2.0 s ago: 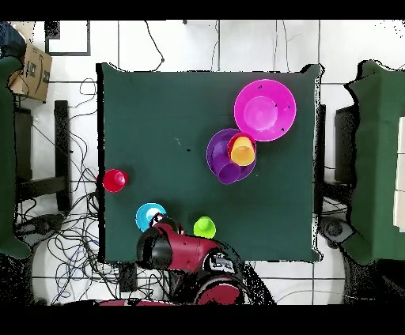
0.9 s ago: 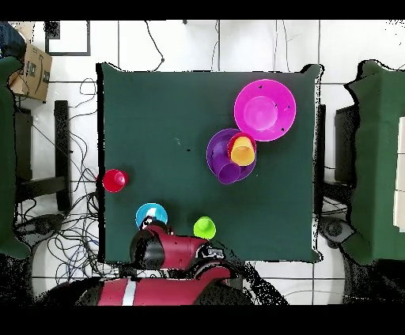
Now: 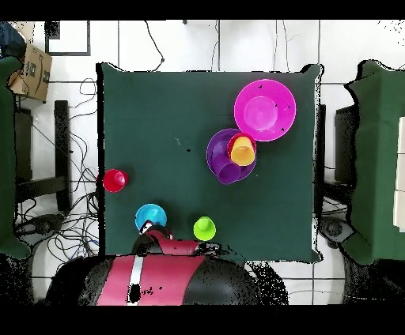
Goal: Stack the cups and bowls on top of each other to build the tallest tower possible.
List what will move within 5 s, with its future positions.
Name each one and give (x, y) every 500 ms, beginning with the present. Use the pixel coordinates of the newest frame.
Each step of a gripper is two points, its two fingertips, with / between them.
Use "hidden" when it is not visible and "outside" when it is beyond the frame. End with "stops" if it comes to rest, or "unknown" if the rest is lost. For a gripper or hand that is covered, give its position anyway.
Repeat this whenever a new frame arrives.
blue bowl: (151, 219) (149, 217) (149, 217) (154, 211) (190, 206) (225, 194) (252, 174) (253, 160) (248, 152) (245, 149) (237, 146)
gripper: (158, 223)/(163, 226) (160, 220)/(161, 221) (160, 220)/(161, 221) (168, 214)/(168, 214) (199, 213)/(199, 213) (242, 203)/(242, 203) (268, 183)/(268, 183) (269, 167)/(269, 167) (259, 160)/(259, 160) (257, 158)/(257, 158) (252, 152)/(252, 152)

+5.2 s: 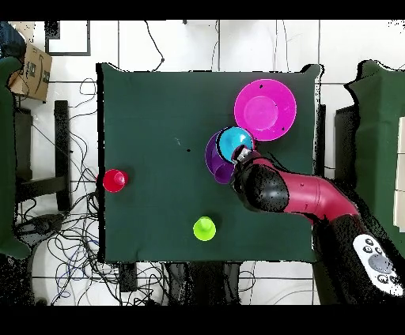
blue bowl: (234, 145) (226, 146) (225, 150) (224, 150) (223, 148) (221, 148) (221, 154) (226, 158) (223, 167) (221, 167) (219, 170)
yellow cup: hidden (239, 142) (242, 144) (243, 144) (243, 144) (245, 147) (245, 148) (244, 148) (241, 143) stops
small red bowl: (240, 146) (241, 147) (242, 149) (242, 149) (242, 149) (243, 151) stops
gripper: (249, 150)/(249, 150) (239, 150)/(239, 150) (237, 155)/(237, 155) (236, 156)/(236, 156) (234, 155)/(238, 158) (228, 157)/(238, 164) (228, 161)/(238, 168) (231, 169)/(241, 176) (233, 175)/(244, 183) (232, 176)/(242, 183) (229, 177)/(240, 184)

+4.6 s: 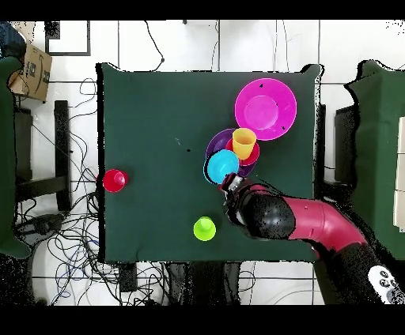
blue bowl: (221, 167) (219, 172) (219, 189) (223, 192) (229, 194) (235, 183) (238, 174) (244, 166) (246, 166) (244, 165) (243, 164)
gripper: (231, 176)/(241, 183) (229, 178)/(240, 185) (226, 185)/(237, 191) (231, 189)/(242, 195) (239, 186)/(250, 192) (245, 171)/(256, 176) (252, 166)/(263, 172) (262, 168)/(262, 168) (264, 169)/(264, 169) (262, 166)/(262, 166) (261, 163)/(261, 163)

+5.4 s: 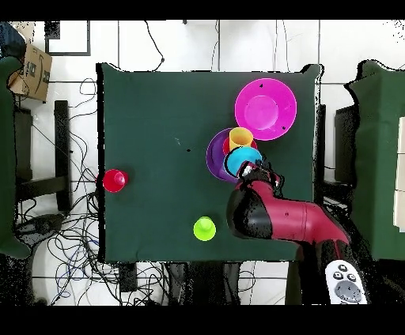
blue bowl: (242, 162) (241, 159) (235, 158) (232, 155) (230, 155) (228, 157) (227, 158) (226, 156) (223, 150) stops
yellow cup: (240, 142) (239, 137) (240, 134) stops
gripper: (262, 161)/(262, 161) (260, 156)/(260, 156) (252, 152)/(252, 152) (250, 150)/(250, 150) (249, 150)/(249, 150) (242, 148)/(253, 154) (241, 149)/(252, 156) (241, 146)/(252, 153) (243, 137)/(254, 144) (244, 132)/(255, 140) (234, 131)/(246, 139)

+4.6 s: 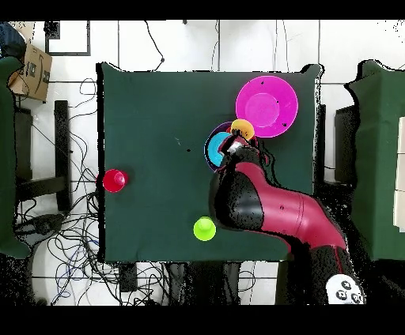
gripper: (243, 131)/(254, 139) (226, 133)/(239, 141) (192, 138)/(205, 146) (172, 142)/(185, 150) (164, 142)/(176, 150) (170, 141)/(181, 149) (171, 134)/(182, 143) (170, 131)/(182, 141) (201, 149)/(210, 160) (200, 169)/(209, 179) (184, 175)/(194, 184)

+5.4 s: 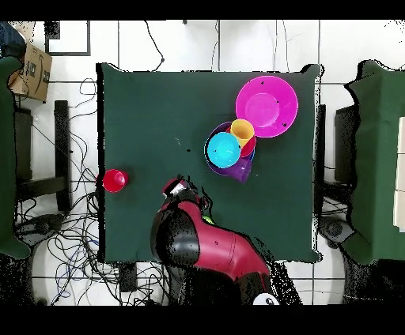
gripper: (186, 176)/(196, 185) (188, 179)/(198, 188) (185, 185)/(195, 193) (187, 187)/(198, 195) (192, 184)/(202, 192) (193, 184)/(204, 192) (194, 189)/(204, 197) (194, 194)/(204, 202) (198, 199)/(208, 206) (201, 207)/(211, 214) (198, 209)/(207, 216)

